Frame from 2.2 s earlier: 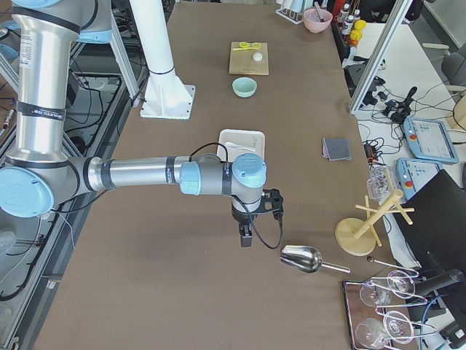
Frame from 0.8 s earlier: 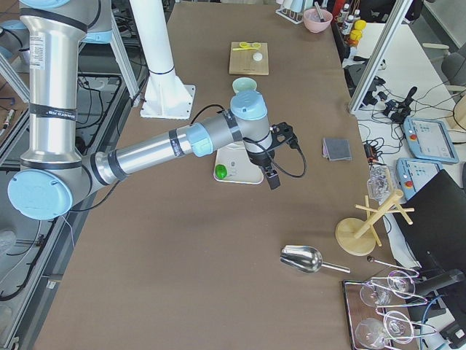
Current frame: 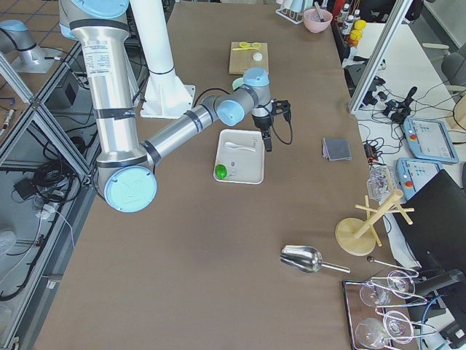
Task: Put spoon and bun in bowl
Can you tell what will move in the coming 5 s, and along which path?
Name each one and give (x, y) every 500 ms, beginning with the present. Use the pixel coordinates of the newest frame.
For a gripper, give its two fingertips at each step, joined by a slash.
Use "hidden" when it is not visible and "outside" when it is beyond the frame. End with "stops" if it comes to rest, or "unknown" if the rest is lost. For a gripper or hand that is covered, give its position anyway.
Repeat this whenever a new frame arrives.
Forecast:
white spoon: (240, 147) (240, 147) (240, 147) (240, 145) (240, 141) (240, 138) (243, 115) (246, 98) (247, 94) (247, 90) (248, 89)
robot's left gripper: outside outside/(268, 3) outside/(268, 4) outside/(268, 4) outside/(267, 4) outside/(267, 4) outside/(267, 5) outside/(267, 5) (274, 0)/(267, 6) (274, 2)/(267, 7) (274, 13)/(268, 18)
robot's right gripper: (267, 135)/(270, 151) (258, 133)/(259, 147) (250, 137)/(249, 148) (247, 142)/(247, 150) (247, 145)/(246, 151) (247, 141)/(247, 143) (251, 115)/(250, 117) (252, 94)/(251, 96) (252, 86)/(250, 88) (255, 83)/(251, 88) (262, 77)/(256, 89)

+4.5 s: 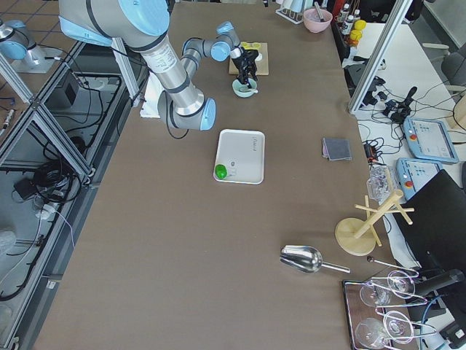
robot's left gripper: (274, 2)/(267, 7) (274, 14)/(268, 19) (270, 41)/(265, 47) (265, 50)/(260, 57) (262, 54)/(257, 61) (262, 57)/(260, 60) (262, 60)/(261, 61) (249, 78)/(248, 79) (244, 81)/(241, 83) (251, 73)/(247, 76) (262, 49)/(257, 55)
robot's right gripper: (255, 82)/(251, 88) (262, 78)/(256, 89) (275, 94)/(274, 107) (278, 105)/(279, 119) (278, 106)/(279, 120) (277, 106)/(279, 121) (277, 107)/(278, 121) (277, 107)/(278, 121) (276, 107)/(278, 121) (276, 110)/(277, 123) (280, 128)/(284, 141)

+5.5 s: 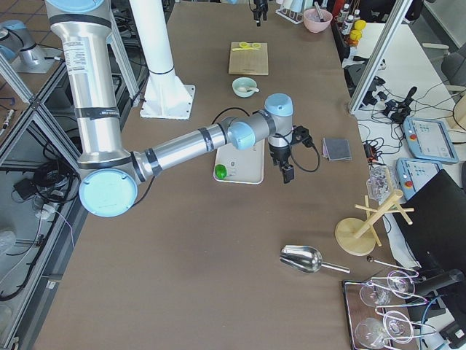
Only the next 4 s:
robot's left gripper: (265, 22)/(259, 27) outside/(260, 2) outside outside stops
robot's right gripper: (277, 164)/(287, 180) (259, 209)/(270, 230) (250, 230)/(259, 253) (248, 219)/(255, 244) (243, 215)/(248, 239) (238, 217)/(244, 242) stops

